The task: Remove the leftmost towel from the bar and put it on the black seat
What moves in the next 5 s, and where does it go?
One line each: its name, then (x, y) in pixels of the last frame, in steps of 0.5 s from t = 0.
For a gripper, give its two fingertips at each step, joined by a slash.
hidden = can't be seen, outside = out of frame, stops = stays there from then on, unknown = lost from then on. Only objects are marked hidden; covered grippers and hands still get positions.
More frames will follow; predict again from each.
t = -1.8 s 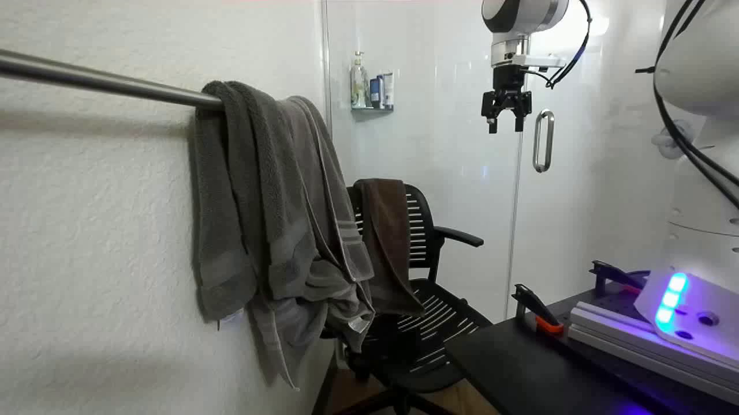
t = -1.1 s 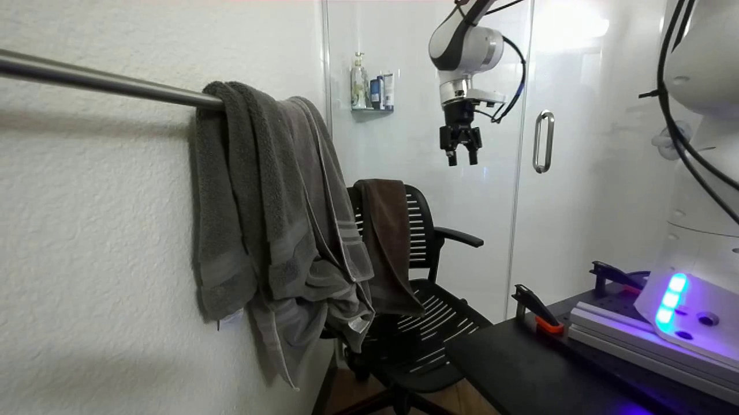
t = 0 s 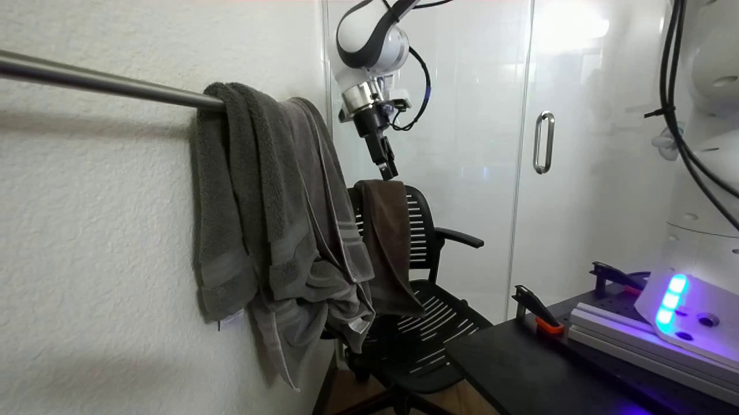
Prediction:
dark gray towel: (252, 196) (252, 196) (252, 196) (252, 196) (251, 196) (249, 197) (251, 197) (254, 196) (265, 184) (278, 160) (288, 149)
gripper: (393, 175)/(388, 178) (363, 156)/(365, 168) (367, 154)/(367, 168) (319, 131)/(323, 149) (286, 119)/(286, 138) (265, 102)/(257, 117) (264, 104)/(257, 115) (271, 119)/(270, 122) (287, 109)/(287, 112) (315, 86)/(313, 90) (321, 68)/(320, 72)

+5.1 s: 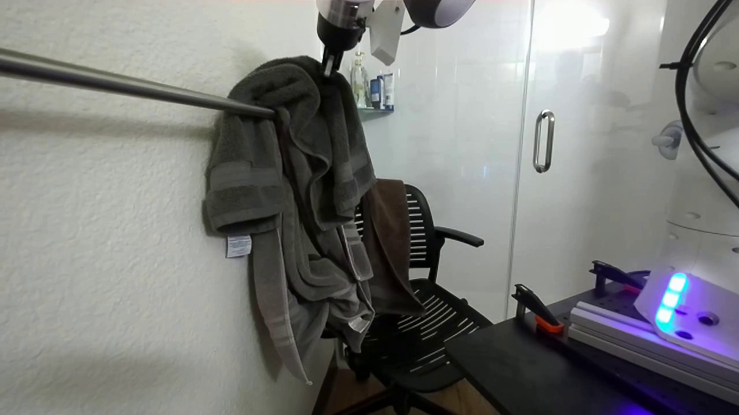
dark gray towel: (290, 148) (285, 136) (272, 107) (267, 90) (266, 90) (267, 99) (267, 100) (267, 99) (267, 99) (274, 67) (352, 13)
gripper: (326, 78)/(324, 82) (315, 63)/(313, 68) (277, 5)/(273, 10) (275, 4)/(270, 8) (271, 8)/(267, 11) (287, 21)/(283, 22) (288, 21)/(283, 22) (288, 21)/(283, 22) (288, 21)/(283, 22) outside outside

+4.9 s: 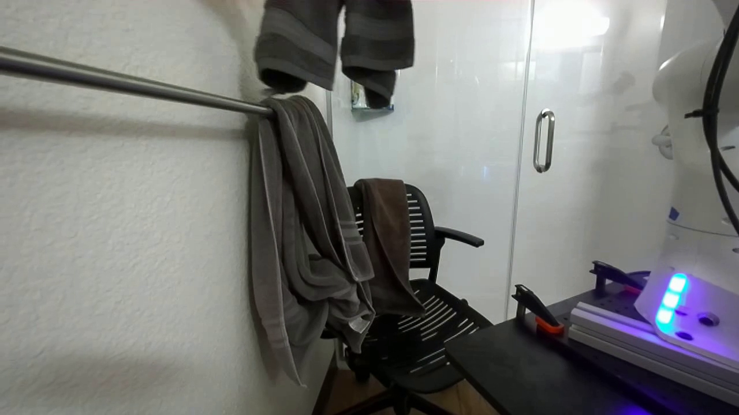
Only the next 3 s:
dark gray towel: (337, 6) (449, 61) (433, 131) (415, 155) (405, 168) (397, 190) (392, 203)
gripper: outside outside (421, 73)/(418, 73) (416, 85)/(414, 85) (409, 97)/(409, 97) (380, 134)/(380, 135) (384, 129)/(384, 130)

